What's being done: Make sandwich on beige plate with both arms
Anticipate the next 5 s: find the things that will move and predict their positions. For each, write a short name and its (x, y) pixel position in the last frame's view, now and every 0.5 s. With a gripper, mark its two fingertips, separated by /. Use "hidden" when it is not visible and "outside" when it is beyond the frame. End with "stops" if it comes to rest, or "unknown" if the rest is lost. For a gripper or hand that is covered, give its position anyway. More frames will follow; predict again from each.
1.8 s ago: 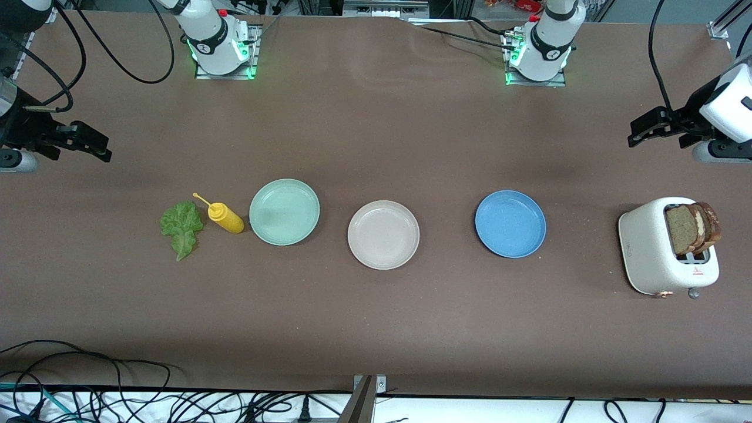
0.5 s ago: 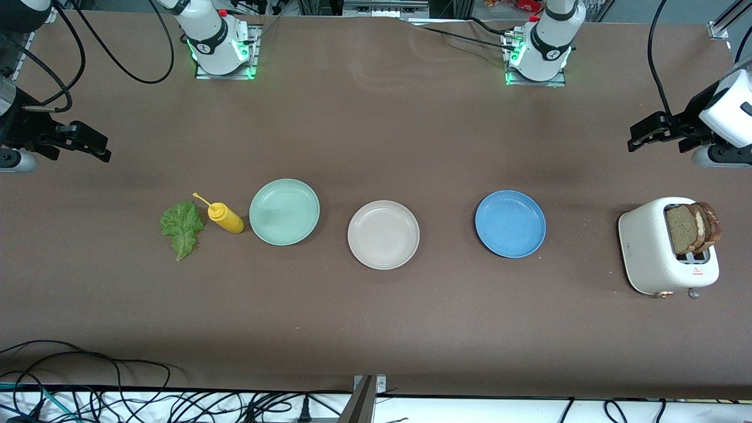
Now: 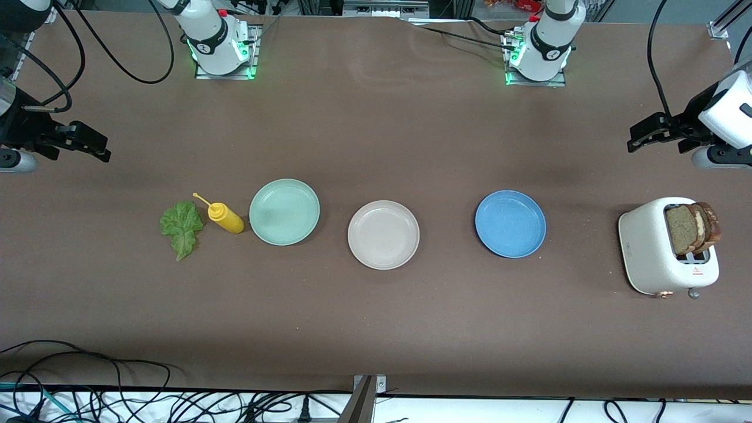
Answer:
robot's left gripper: (630, 147)/(676, 148) (630, 147)/(676, 148) (630, 147)/(676, 148) (629, 149)/(675, 150) (628, 151)/(675, 152) (628, 151)/(675, 152) (630, 151)/(676, 152) (633, 153)/(679, 153) (634, 153)/(680, 153) (646, 161)/(692, 160) (652, 168)/(698, 165)

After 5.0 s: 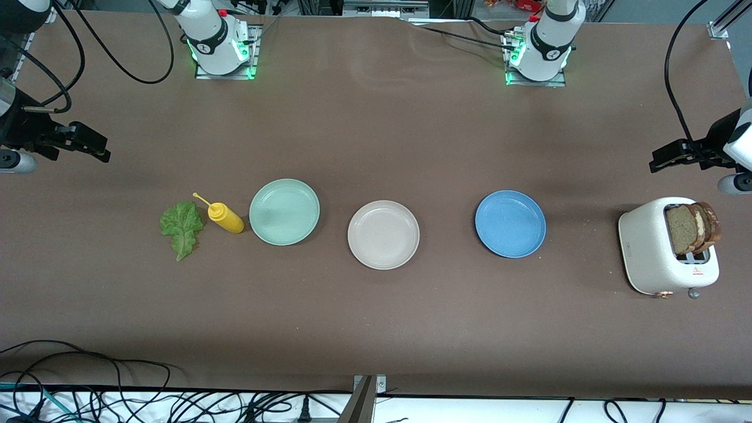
robot's left gripper: (652, 168)/(698, 165) (653, 170)/(699, 167) (653, 172)/(699, 169) (661, 181)/(706, 177) (673, 192)/(718, 188) (681, 210)/(724, 207) (671, 224)/(712, 222) (666, 232)/(705, 230) (668, 234)/(695, 232) (681, 233)/(687, 233) (690, 234)/(695, 234)

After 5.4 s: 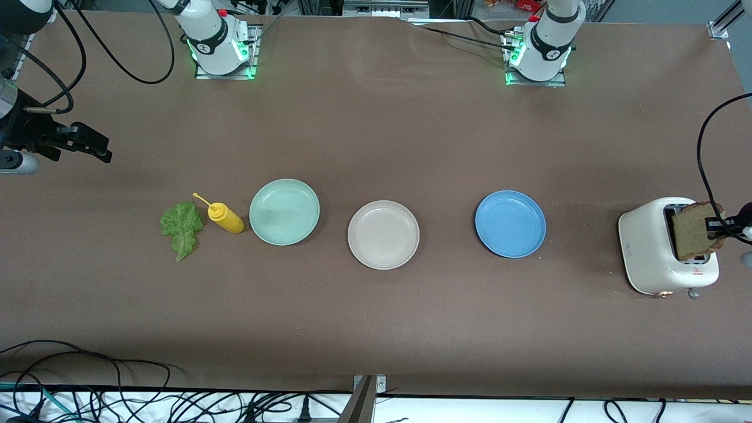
bread slice: (696, 231) (716, 240) (647, 227) (549, 216) (474, 208) (430, 200) (399, 211) (381, 218) (378, 224) (382, 230) (387, 235)
robot's left gripper: (710, 234)/(715, 235) (726, 236)/(731, 237) (656, 224)/(660, 225) (554, 216)/(557, 217) (483, 211)/(485, 212) (439, 206)/(440, 207) (406, 216)/(408, 217) (387, 224)/(389, 224) (385, 228)/(387, 229) (387, 232)/(397, 233) (407, 239)/(423, 240)
robot's right gripper: (60, 157)/(107, 159) (62, 157)/(109, 159) (62, 157)/(109, 159) (63, 157)/(110, 159) (63, 158)/(111, 159) (64, 161)/(111, 163) (63, 164)/(110, 166) (69, 172)/(116, 173) (81, 189)/(127, 189) (90, 196)/(132, 194) (105, 204)/(144, 203)

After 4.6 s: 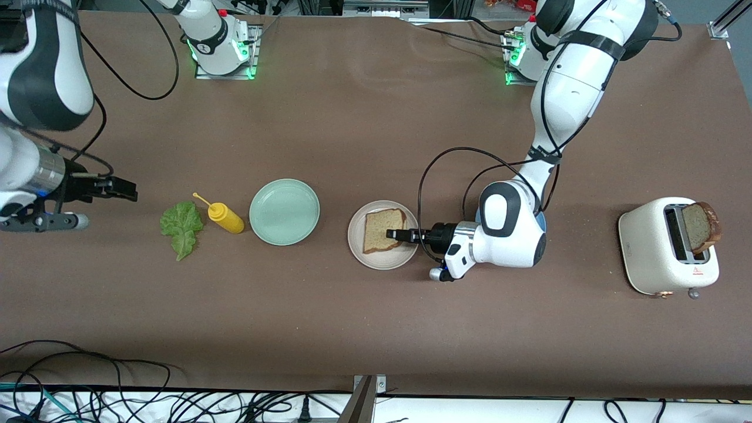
green lettuce leaf: (182, 227) (182, 227) (182, 227) (182, 227) (180, 225) (170, 227) (143, 219) (190, 213) (250, 208) (315, 207) (366, 215)
robot's left gripper: (387, 232)/(399, 233) (411, 239)/(427, 241) (435, 238)/(456, 243) (480, 234)/(506, 242) (520, 229)/(551, 238) (559, 229)/(594, 236) (595, 230)/(633, 234) (622, 229)/(664, 231) (649, 225)/(693, 224) (658, 224)/(702, 223) (661, 224)/(705, 222)
robot's right gripper: (91, 198)/(133, 197) (109, 206)/(147, 205) (138, 223)/(172, 222) (156, 232)/(187, 232) (171, 233)/(185, 233) (166, 235)/(168, 235) (137, 226)/(139, 226) (130, 206)/(132, 206) (223, 207)/(225, 207) (312, 211)/(314, 212) (368, 215)/(369, 217)

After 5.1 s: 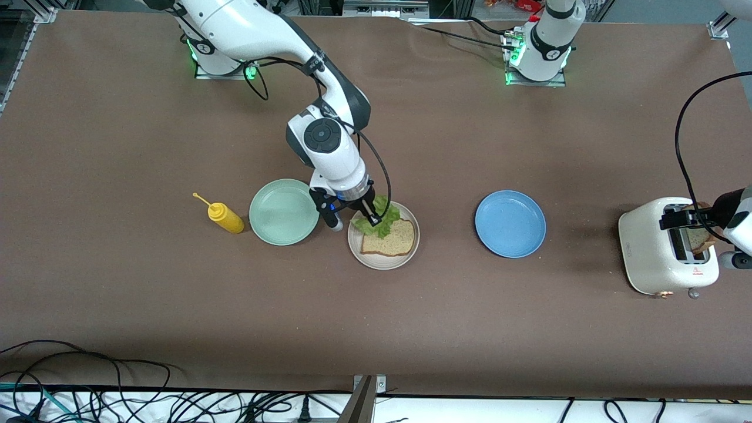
bread slice: (697, 228) (697, 228) (697, 228) (697, 228) (697, 228) (697, 228) (697, 228) (697, 228) (709, 228) (703, 227) (665, 224)
green lettuce leaf: (377, 217) (389, 222) (389, 231) stops
robot's left gripper: (662, 224)/(705, 222) (661, 224)/(705, 222) (659, 224)/(703, 222) (672, 220)/(719, 220) (692, 224)/(738, 226) (685, 228)/(727, 230) (691, 224)/(717, 225) (701, 223)/(707, 223) (720, 219)/(724, 220) (725, 216)/(730, 217) (671, 213)/(674, 214)
robot's right gripper: (373, 219)/(374, 220) (377, 222)/(381, 229) (366, 221)/(380, 242) (324, 220)/(345, 244) (241, 213)/(275, 230) (158, 204)/(198, 206) (110, 206)/(145, 194) (131, 213)/(155, 191) (158, 219)/(172, 191) (184, 227)/(193, 196) (214, 231)/(220, 201)

